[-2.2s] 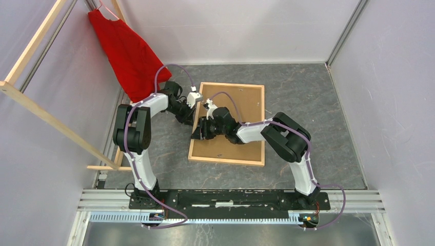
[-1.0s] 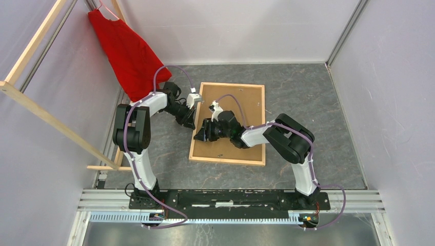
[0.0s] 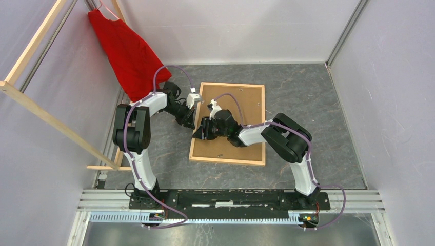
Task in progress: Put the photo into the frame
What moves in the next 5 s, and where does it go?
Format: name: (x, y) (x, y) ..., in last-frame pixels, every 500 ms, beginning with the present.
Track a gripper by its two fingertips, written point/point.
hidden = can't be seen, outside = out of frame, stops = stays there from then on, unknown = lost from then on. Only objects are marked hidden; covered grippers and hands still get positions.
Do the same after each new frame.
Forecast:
robot's left gripper: (195, 127)/(195, 128) (195, 128)/(195, 128) (195, 117)/(197, 119) (198, 106)/(199, 107) stops
robot's right gripper: (193, 136)/(198, 135) (193, 135)/(198, 135) (208, 119)/(216, 120) (205, 105)/(213, 105) (200, 102)/(208, 102) (197, 102)/(204, 103) (197, 102)/(203, 103) (205, 103)/(209, 104) (203, 103)/(207, 103) (201, 102)/(204, 103) (200, 102)/(203, 102)

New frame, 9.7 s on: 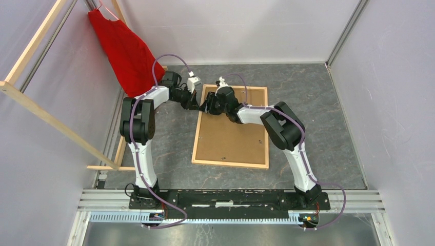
wooden picture frame: (233, 127) (234, 127) (235, 126) (236, 126) (235, 125) (233, 123) (232, 123) (240, 128) (246, 133) stops
robot's left gripper: (200, 110)/(200, 110) (198, 114)/(198, 114) (191, 125)/(192, 125) (198, 139)/(198, 139) (216, 158)/(216, 158) (217, 143)/(218, 153) (180, 99)/(185, 102) (189, 114)/(191, 115) (196, 137)/(198, 140) (197, 122)/(200, 125) (201, 123)/(201, 123)
robot's right gripper: (200, 108)/(206, 109) (199, 105)/(204, 106) (215, 99)/(227, 102) (258, 98)/(272, 104) (227, 87)/(240, 90) (239, 91)/(253, 94) (266, 118)/(282, 123) (267, 123)/(281, 129) (275, 119)/(290, 126) (245, 110)/(258, 112) (211, 121)/(221, 121)

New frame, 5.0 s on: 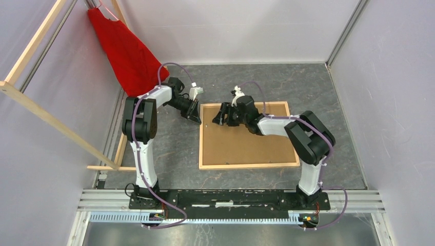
robot's right gripper: (213, 121)/(223, 121) (202, 122)/(211, 123) (204, 126)/(209, 126) (208, 126)/(209, 126) (209, 124)/(209, 124) (208, 124)/(208, 124) (206, 125)/(206, 125) (205, 124)/(205, 124) (208, 120)/(208, 120) (205, 124)/(205, 124) (205, 120)/(210, 120)

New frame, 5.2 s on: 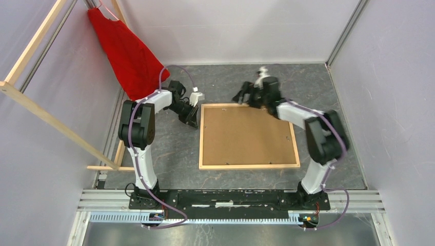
robot's left gripper: (197, 127)/(197, 127) (199, 141)/(200, 143) (208, 162)/(209, 164) (205, 157)/(205, 164) (191, 123)/(193, 125) (195, 133)/(195, 134) (194, 135)/(195, 136) (195, 135)/(195, 136) (196, 136)/(196, 137) (196, 136)/(197, 137) (195, 130)/(197, 132)
robot's right gripper: (233, 100)/(245, 102) (280, 108)/(294, 116) (257, 90)/(271, 96) (248, 87)/(262, 91) (238, 110)/(249, 112) (213, 131)/(214, 131) (209, 135)/(209, 135) (207, 132)/(208, 132) (206, 131)/(206, 131) (206, 130)/(207, 131) (212, 133)/(217, 133)

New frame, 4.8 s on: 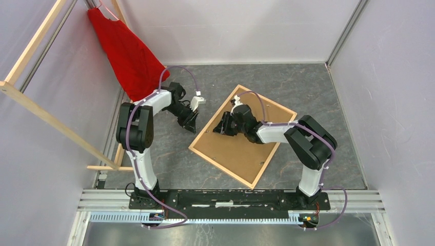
robot's left gripper: (195, 131)/(196, 133) (197, 135)/(198, 136) (197, 136)/(198, 137) (198, 137)/(198, 138) (198, 138)/(198, 138) (198, 138)/(198, 138) (200, 146)/(200, 146) (205, 158)/(206, 159) (205, 147)/(205, 148) stops
robot's right gripper: (213, 130)/(217, 131) (205, 134)/(209, 135) (205, 132)/(207, 132) (205, 131)/(207, 131) (219, 126)/(230, 129) (276, 128)/(291, 137) (267, 118)/(282, 126) (258, 104)/(273, 110) (246, 126)/(255, 129) (221, 145)/(222, 146) (215, 151)/(215, 151)

